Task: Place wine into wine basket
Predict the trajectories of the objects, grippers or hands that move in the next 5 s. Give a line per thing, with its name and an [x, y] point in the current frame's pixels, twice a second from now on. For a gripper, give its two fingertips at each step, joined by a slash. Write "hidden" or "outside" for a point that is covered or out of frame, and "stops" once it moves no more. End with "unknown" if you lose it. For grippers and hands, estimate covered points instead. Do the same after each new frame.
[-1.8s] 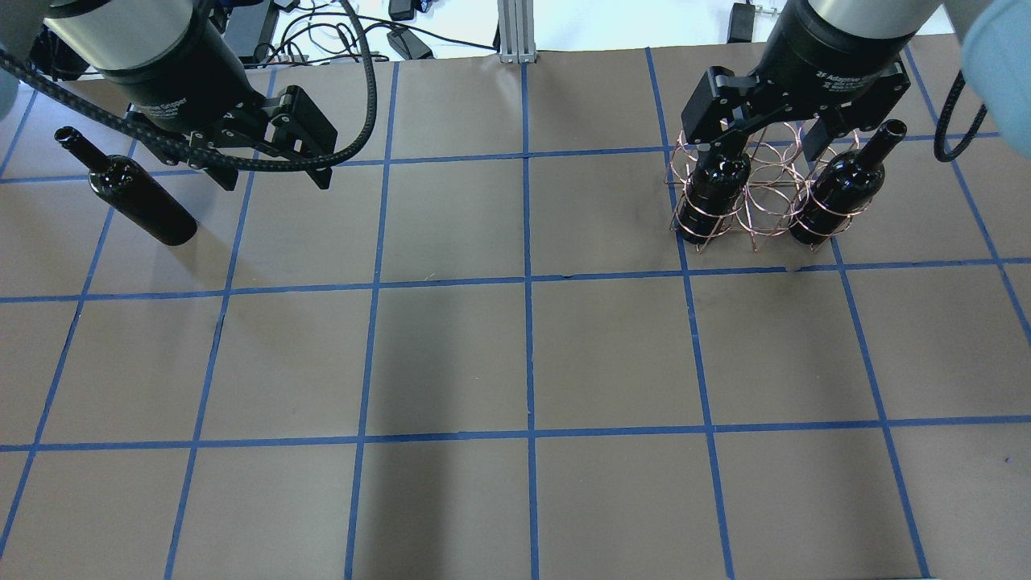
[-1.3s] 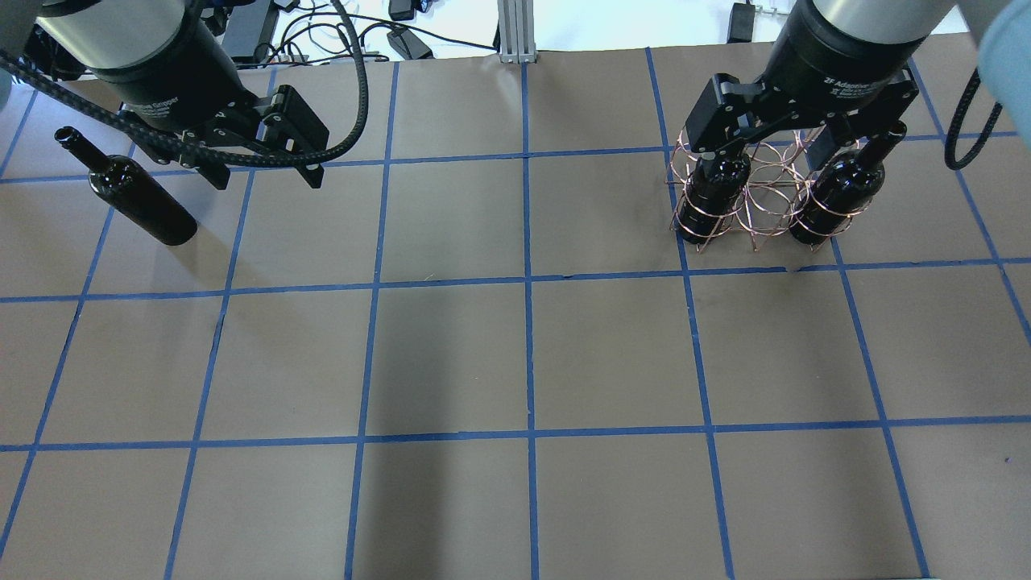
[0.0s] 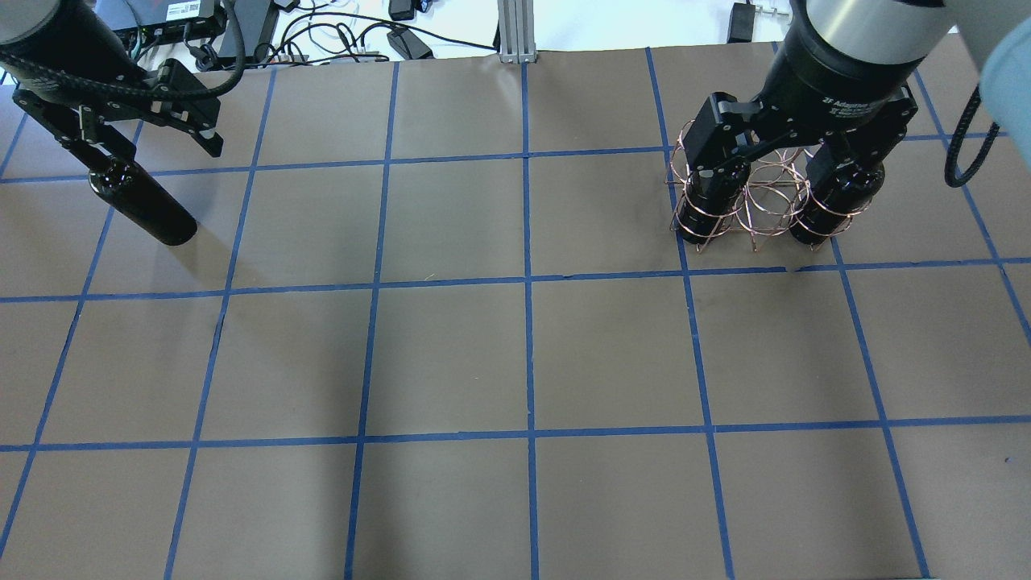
robot's left gripper: [134, 155]/[215, 149] [55, 100]/[129, 103] [35, 104]/[101, 112] [29, 121]/[91, 130] [47, 133]/[105, 140] [62, 136]/[114, 140] [71, 141]/[112, 144] [67, 145]/[108, 148] [72, 147]/[110, 147] [80, 152]/[104, 153] [81, 154]/[102, 155]

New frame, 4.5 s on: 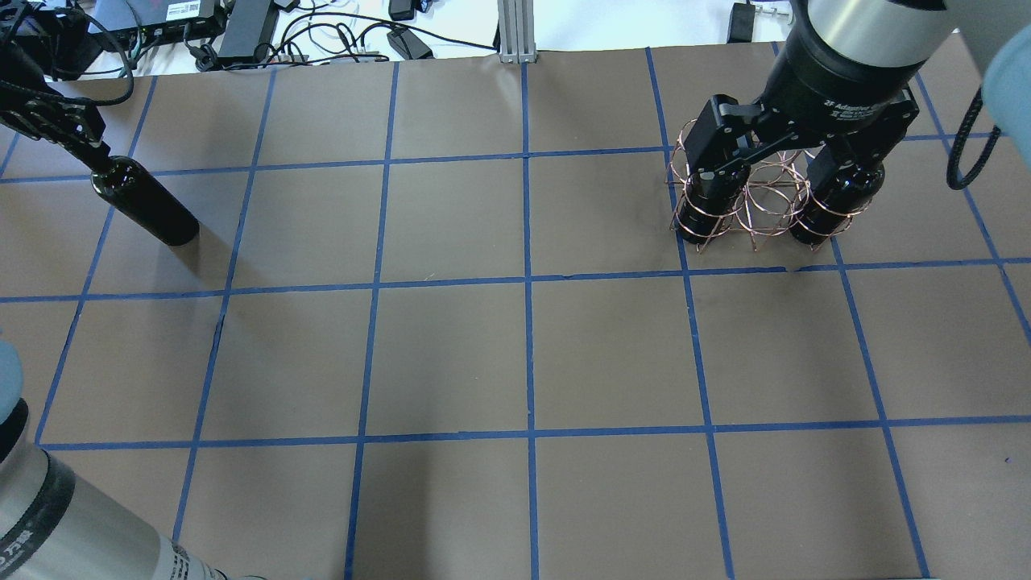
dark wine bottle: [139, 195] [139, 196] [188, 181] [282, 191] [400, 232] [439, 280] [438, 295] [436, 309] [435, 321] stops
robot's left gripper: [78, 151]/[106, 152] [80, 155]/[100, 156] [129, 135]/[152, 134] [234, 146]/[259, 143] [369, 197]/[395, 193] [410, 246]/[435, 243] [410, 265]/[435, 262] [407, 279]/[432, 276] [408, 283]/[433, 281] [399, 284]/[442, 279] [354, 243]/[432, 235]

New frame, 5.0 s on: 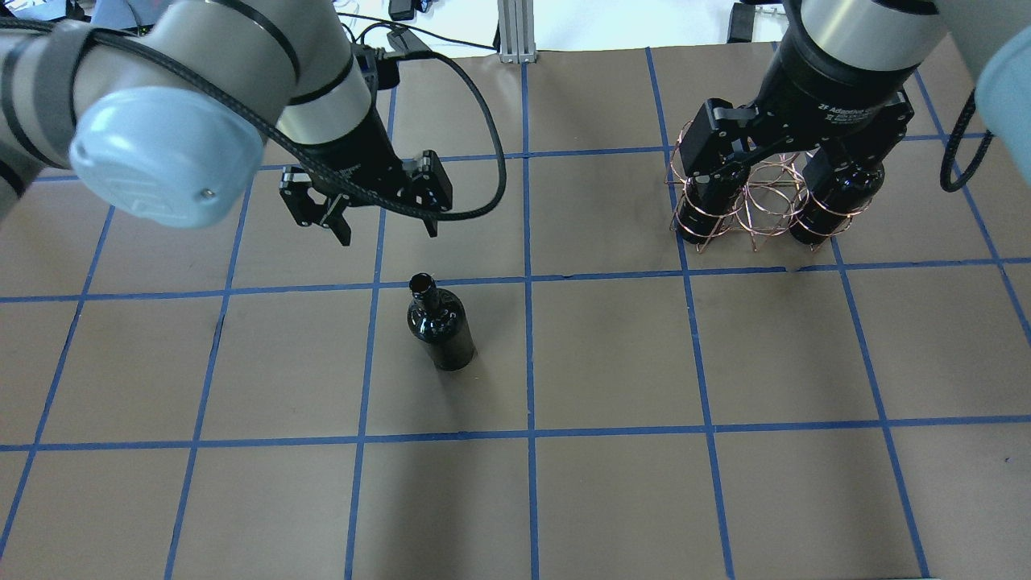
dark wine bottle: [438, 324] [438, 323] [438, 322] [438, 322] [438, 322] [438, 322] [438, 322] [438, 322] [440, 322] [454, 314] [489, 293]
robot's left gripper: [351, 241]/[430, 233] [233, 167]/[311, 162] [147, 151]/[231, 151] [122, 156]/[205, 158] [122, 162]/[204, 164] [123, 164]/[205, 166] [123, 164]/[205, 166] [124, 165]/[206, 168] stops
robot's right gripper: [706, 189]/[804, 181] [705, 188]/[802, 181] [662, 188]/[755, 180] [482, 200]/[568, 191] [391, 255]/[469, 249] [393, 285]/[464, 278] [403, 296]/[461, 290] [415, 298]/[455, 294] [420, 300]/[450, 297] [421, 298]/[446, 295] [449, 270]/[476, 268]

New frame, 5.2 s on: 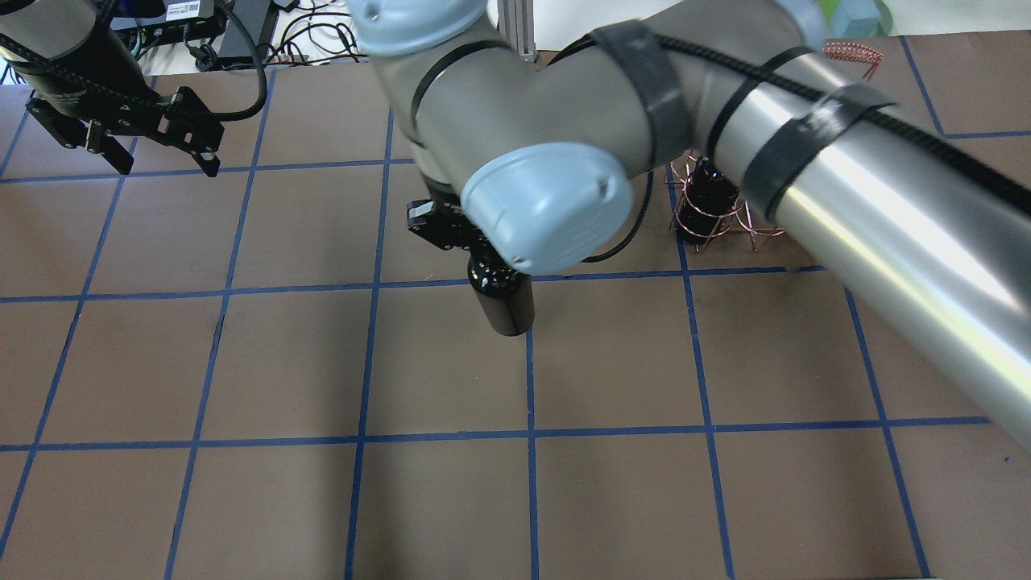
dark wine bottle: [499, 287] [662, 230] [797, 191] [823, 151] [817, 137] [808, 141] [798, 157] [788, 177] [785, 182] [782, 187] [780, 190]
robot's left gripper: [132, 168]/[212, 170] [134, 171]/[214, 173] [140, 170]/[220, 173] [191, 164]/[274, 168] [211, 168]/[296, 170] [213, 171]/[297, 173] [214, 176]/[298, 178] [216, 184]/[300, 186] stops
robot's right gripper: [481, 253]/[509, 250] [659, 184]/[691, 180] [818, 138]/[851, 135] [858, 92]/[891, 90] [841, 72]/[872, 70] [832, 82]/[861, 80] [824, 103]/[851, 102] [807, 129]/[833, 128] [802, 138]/[829, 137] [819, 133]/[899, 128] [770, 158]/[873, 151]

